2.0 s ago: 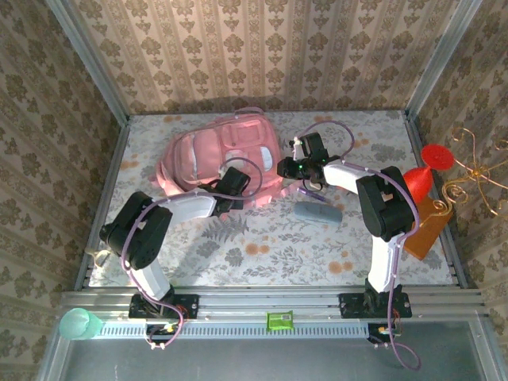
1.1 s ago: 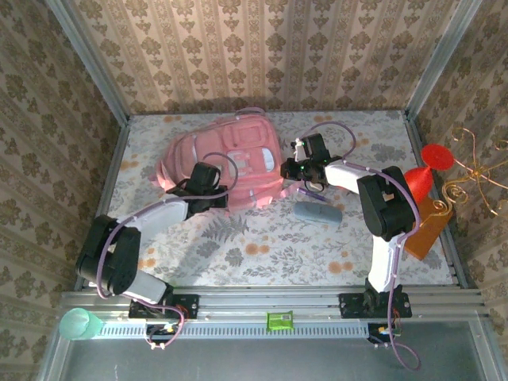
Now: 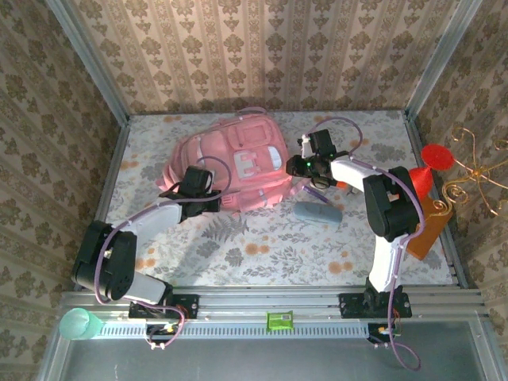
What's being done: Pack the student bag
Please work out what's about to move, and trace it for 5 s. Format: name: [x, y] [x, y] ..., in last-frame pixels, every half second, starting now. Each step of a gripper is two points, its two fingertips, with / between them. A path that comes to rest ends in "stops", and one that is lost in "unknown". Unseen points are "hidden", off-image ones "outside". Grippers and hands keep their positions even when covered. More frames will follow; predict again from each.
pink backpack: [229, 163] [229, 163] [230, 162] [232, 161] [236, 160] [237, 161] [237, 161] [240, 161] [241, 163] stops
robot's left gripper: [215, 198]/[215, 198] [217, 197]/[217, 197] [220, 199]/[220, 199] [219, 199]/[219, 199] [213, 199]/[213, 199] [228, 201]/[228, 201] [230, 203]/[230, 203] [227, 203]/[227, 203] [222, 200]/[222, 200] [234, 204]/[234, 204] [234, 204]/[234, 204]
robot's right gripper: [288, 169]/[294, 170] [272, 184]/[290, 185] [259, 201]/[276, 205] [275, 192]/[276, 193] [289, 176]/[290, 177] [287, 165]/[300, 167] [256, 198]/[273, 203] [269, 195]/[269, 195] [282, 181]/[283, 182] [281, 190]/[298, 195] [264, 198]/[278, 203]

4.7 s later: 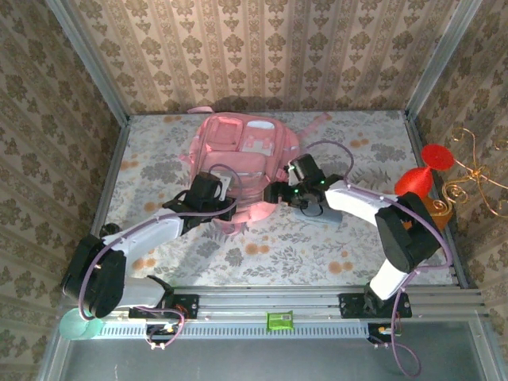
pink backpack: [242, 165] [240, 166] [238, 167] [235, 167] [234, 167] [233, 167] [231, 165] [227, 164] [227, 163] [228, 163] [231, 163]
robot's left gripper: [235, 204]/[235, 204] [232, 205]/[233, 205] [223, 205]/[223, 205] [236, 208]/[236, 208] [236, 208]/[237, 208] [232, 206]/[232, 206] [218, 202]/[218, 202] [228, 207]/[228, 207] [228, 207]/[228, 207] [225, 206]/[225, 206] [216, 201]/[216, 201]
robot's right gripper: [267, 198]/[286, 201] [271, 199]/[275, 200] [288, 184]/[289, 184] [289, 170]/[298, 172] [268, 207]/[288, 209] [276, 204]/[279, 205] [286, 186]/[289, 187] [280, 188]/[298, 191] [270, 200]/[285, 202] [278, 195]/[280, 195] [289, 187]/[292, 188]

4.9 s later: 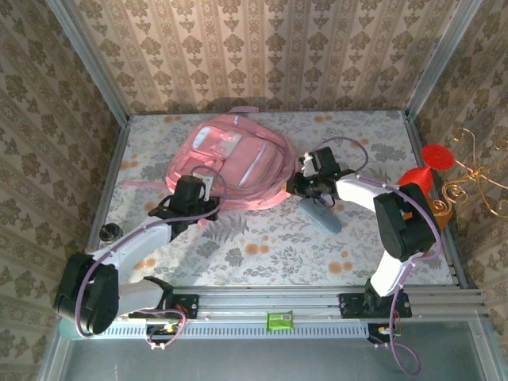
pink backpack: [231, 163] [233, 162] [234, 162] [226, 165] [226, 166] [227, 168] [226, 170] [225, 171] [226, 171] [228, 175] [230, 172]
blue-grey glasses case: [321, 216] [321, 216] [321, 216] [321, 216] [321, 216] [321, 216] [319, 216] [313, 216] [306, 208] [271, 175] [252, 165]
robot's left gripper: [217, 201]/[217, 201] [210, 200]/[210, 200] [203, 197]/[210, 197] [228, 178]/[249, 186] [243, 182]/[254, 187] [243, 173]/[244, 173] [232, 170]/[233, 170] [233, 170]/[233, 170] [234, 170]/[234, 170] [235, 164]/[235, 164] [233, 147]/[233, 147]
robot's right gripper: [288, 189]/[290, 190] [289, 187]/[292, 188] [289, 186]/[291, 187] [268, 203]/[270, 203] [272, 206]/[282, 206] [297, 200]/[325, 195] [303, 212]/[329, 211] [301, 224]/[326, 221] [305, 221]/[317, 220] [266, 183]/[278, 184] [233, 165]/[243, 170]

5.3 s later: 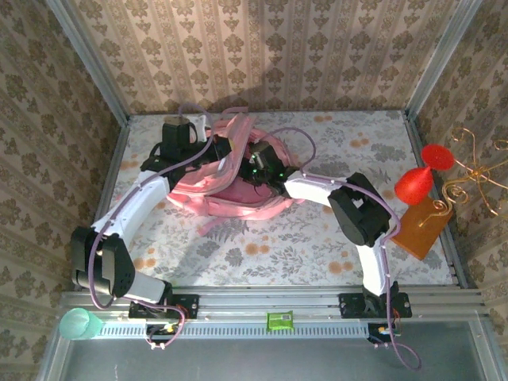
small beige eraser: hidden hidden hidden [357, 187] [357, 187] [356, 187] [354, 185] [305, 184] [256, 184] [244, 183] [241, 182]
robot's left gripper: [232, 143]/[232, 143] [231, 145]/[231, 145] [231, 151]/[231, 151] [232, 153]/[232, 153] [232, 154]/[233, 154] [233, 156]/[234, 156] [233, 156]/[234, 157] [231, 156]/[232, 156] [232, 158]/[232, 158] [232, 158]/[233, 158] [233, 154]/[234, 154]
robot's right gripper: [225, 167]/[241, 173] [246, 173]/[266, 175] [305, 168]/[327, 171] [351, 178]/[371, 187] [355, 180]/[371, 190] [354, 182]/[368, 191] [352, 178]/[362, 184] [316, 159]/[327, 161] [249, 173]/[258, 176] [234, 176]/[243, 180] [233, 167]/[244, 173]

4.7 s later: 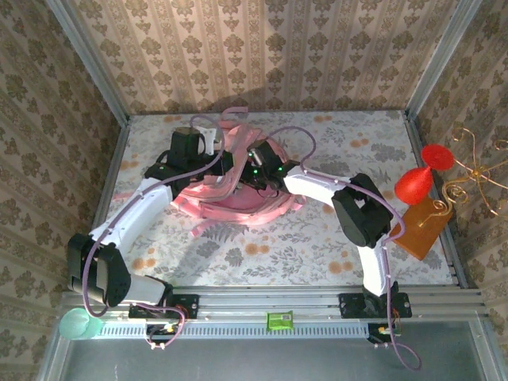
robot's left gripper: [232, 158]/[233, 158] [233, 152]/[234, 152] [230, 150]/[230, 150] [244, 172]/[249, 172] [207, 173]/[221, 172] [179, 205]/[191, 197] [189, 203]/[198, 196] [199, 196]/[201, 194] [203, 194]/[203, 194] stops
robot's right gripper: [235, 175]/[244, 179] [226, 161]/[239, 168] [235, 170]/[255, 175] [279, 182]/[300, 186] [255, 193]/[275, 191] [255, 197]/[270, 196] [260, 191]/[274, 190] [264, 188]/[277, 187] [246, 200]/[263, 196] [213, 224]/[222, 221] [209, 209]/[215, 209]

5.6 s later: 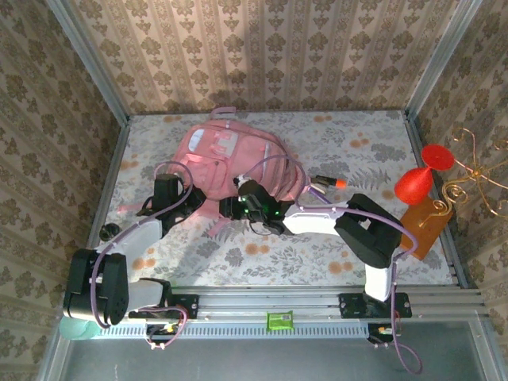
robot's left gripper: [204, 194]/[204, 194] [204, 194]/[204, 194] [204, 195]/[204, 195] [204, 195]/[204, 194] [204, 195]/[204, 195] [204, 195]/[204, 195] [204, 195]/[204, 195] [202, 195]/[202, 195] [194, 197]/[194, 197] [186, 191]/[200, 186] [222, 196]/[239, 205]
robot's right gripper: [222, 205]/[229, 205] [213, 203]/[227, 200] [218, 209]/[231, 205] [223, 204]/[227, 203] [227, 204]/[227, 204] [225, 206]/[228, 205] [225, 208]/[228, 207] [233, 210]/[234, 210] [253, 213]/[254, 213] [251, 208]/[251, 208] [255, 201]/[255, 201]

